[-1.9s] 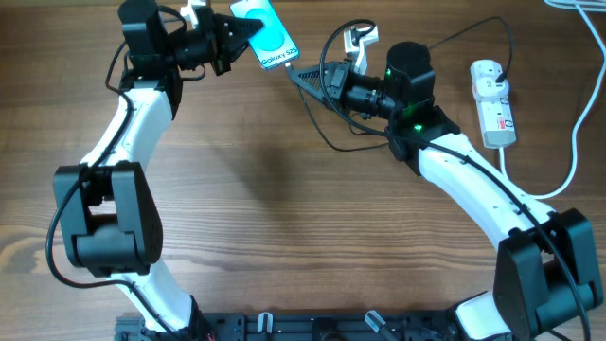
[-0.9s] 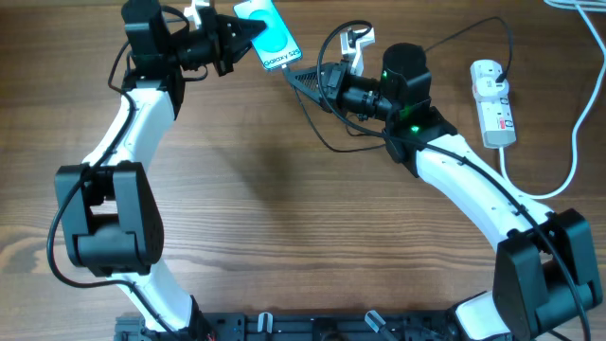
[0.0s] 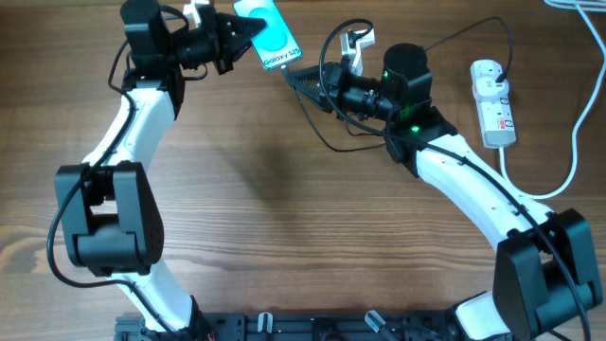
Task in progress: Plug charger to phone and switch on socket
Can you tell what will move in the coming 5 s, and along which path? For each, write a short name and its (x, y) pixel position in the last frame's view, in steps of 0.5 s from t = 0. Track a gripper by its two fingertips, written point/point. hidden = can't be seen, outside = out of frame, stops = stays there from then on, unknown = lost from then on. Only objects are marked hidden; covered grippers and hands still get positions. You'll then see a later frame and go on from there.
turquoise Galaxy S25 phone: (268, 32) (268, 31) (267, 31) (266, 31) (267, 32) (267, 33) (267, 33) (264, 34) (256, 78) (278, 88) (260, 75)
black charger cable: (396, 88) (396, 88) (396, 87) (397, 87) (397, 87) (397, 87) (397, 87) (395, 89) (406, 111) (407, 123) (402, 116)
robot's left gripper: (265, 26)/(265, 26) (265, 26)/(264, 26) (263, 26)/(263, 25) (264, 27)/(264, 27) (264, 27)/(264, 26) (264, 26)/(264, 26) (264, 27)/(264, 26) (260, 26)/(260, 25) (250, 69)/(250, 69) (275, 83)/(275, 82) (259, 77)/(259, 77)
robot's right gripper: (289, 77)/(289, 77) (290, 76)/(290, 76) (291, 73)/(291, 73) (292, 75)/(292, 76) (288, 77)/(288, 77) (289, 75)/(289, 75) (291, 74)/(291, 74) (288, 77)/(288, 77) (297, 125)/(298, 125) (302, 158)/(303, 158) (292, 131)/(293, 131)

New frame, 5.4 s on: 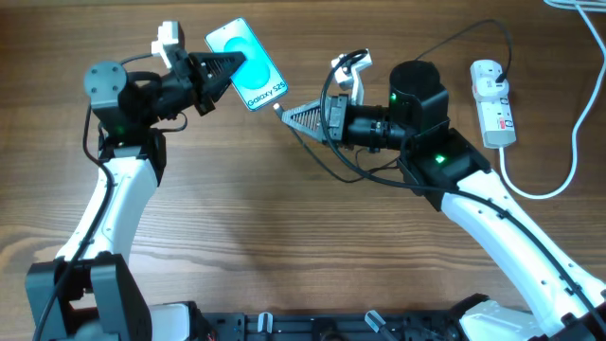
turquoise Galaxy S25 phone: (246, 64) (242, 60) (240, 57) (240, 57) (240, 57) (239, 57) (239, 57) (239, 56) (238, 54) (231, 51) (231, 52)
robot's left gripper: (242, 59)/(242, 59) (237, 57)/(237, 56) (235, 51)/(235, 50) (235, 51)/(235, 51) (235, 52)/(235, 51) (235, 52)/(235, 51) (235, 52)/(235, 52) (235, 52)/(235, 51) (234, 49)/(234, 49) (221, 45)/(221, 44) (224, 46)/(223, 45)
robot's right gripper: (285, 117)/(285, 117) (279, 116)/(279, 116) (279, 108)/(279, 108) (276, 116)/(276, 116) (278, 109)/(279, 109) (278, 108)/(278, 108) (273, 106)/(273, 106) (274, 118)/(274, 118) (276, 106)/(276, 106) (275, 108)/(275, 108) (270, 107)/(270, 108)

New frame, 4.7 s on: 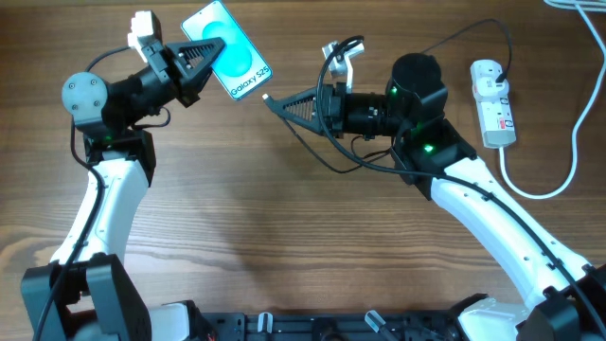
turquoise Galaxy S25 phone: (226, 50) (233, 52) (233, 52) (235, 57) (235, 57) (235, 57) (234, 55) (241, 73) (252, 104) (246, 106) (247, 101)
black charger cable: (394, 104) (390, 105) (390, 102) (391, 103) (393, 106) (393, 104) (392, 106) (408, 110) (437, 117) (441, 121) (436, 126)
robot's left gripper: (222, 45)/(221, 45) (228, 47)/(228, 47) (227, 46)/(227, 45) (231, 53)/(231, 53) (231, 52)/(231, 51) (230, 51)/(230, 51) (230, 51)/(230, 51) (225, 55)/(225, 55) (248, 100)/(248, 99) (242, 102)/(243, 102) (242, 96)/(242, 95)
robot's right gripper: (275, 107)/(275, 107) (270, 106)/(270, 106) (271, 101)/(271, 101) (271, 105)/(271, 106) (274, 113)/(274, 113) (274, 108)/(275, 108) (275, 108)/(275, 108) (309, 145)/(310, 145) (337, 151)/(338, 150) (359, 166)/(360, 166) (363, 179)/(363, 179)

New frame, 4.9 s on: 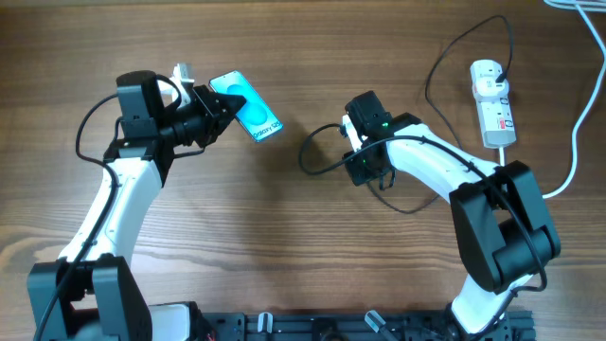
turquoise Galaxy S25 phone: (246, 106) (250, 80) (259, 76) (264, 80) (267, 81) (269, 82) (268, 82) (265, 81) stops
black charger cable: (441, 125) (417, 132) (401, 131) (397, 127) stops
robot's left gripper: (242, 101)/(242, 101) (245, 60)/(245, 60) (260, 71)/(260, 71) (261, 74)/(261, 74) (261, 74)/(261, 74) (266, 76)/(266, 76) (266, 76)/(266, 76) (265, 76)/(265, 75) (260, 73)/(260, 73) stops
robot's right gripper: (362, 172)/(363, 172) (337, 152)/(337, 152) (293, 159)/(293, 159) (290, 150)/(290, 150) (289, 149)/(290, 149) (289, 148)/(290, 148) (289, 148)/(289, 148) (290, 148)/(290, 148) (290, 148)/(290, 148) (289, 142)/(289, 142) (289, 141)/(289, 141)

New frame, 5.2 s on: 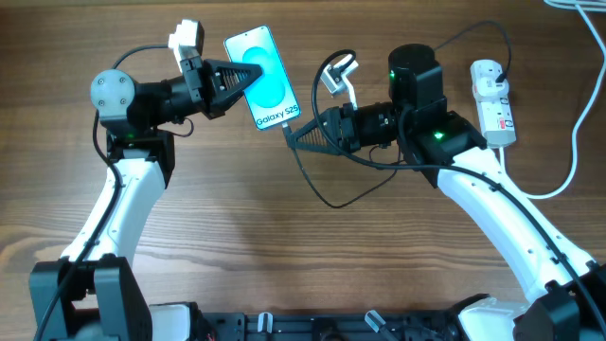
robot's right gripper: (289, 141)/(289, 141) (286, 138)/(286, 138) (285, 134)/(285, 134) (282, 139)/(283, 139) (285, 132)/(285, 132) (288, 144)/(297, 141) (287, 156)/(294, 151) (311, 126)/(317, 124) (292, 148)/(293, 146) (283, 151)/(285, 149) (281, 140)/(281, 140)

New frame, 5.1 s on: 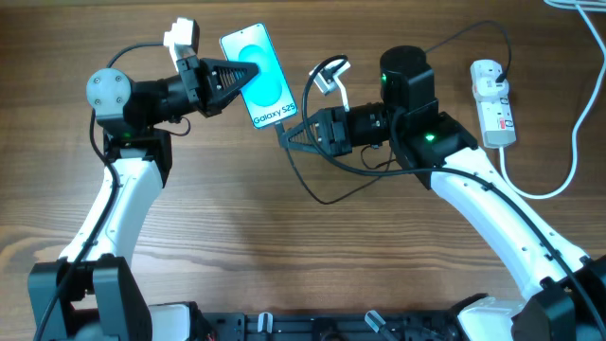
turquoise Galaxy S25 phone: (259, 76) (266, 96) (271, 119) (270, 143) (268, 149) (269, 153) (282, 150) stops
black charger cable: (392, 121) (393, 130) (395, 137) (397, 142) (394, 144) (395, 144) (403, 142) stops
robot's left gripper: (257, 71)/(256, 71) (265, 91)/(265, 90) (267, 117)/(267, 117) (270, 134)/(271, 134) (261, 146)/(270, 142) (259, 154)/(270, 149) (258, 156)/(269, 151) (184, 145)/(210, 115) stops
robot's right gripper: (281, 140)/(281, 140) (277, 141)/(285, 136) (301, 130)/(324, 125) (324, 130)/(358, 124) (326, 134)/(360, 129) (325, 134)/(361, 129) (325, 134)/(361, 128) (356, 88)/(404, 83) (449, 82)/(496, 94) (516, 86)/(557, 107) (511, 97)/(548, 119)

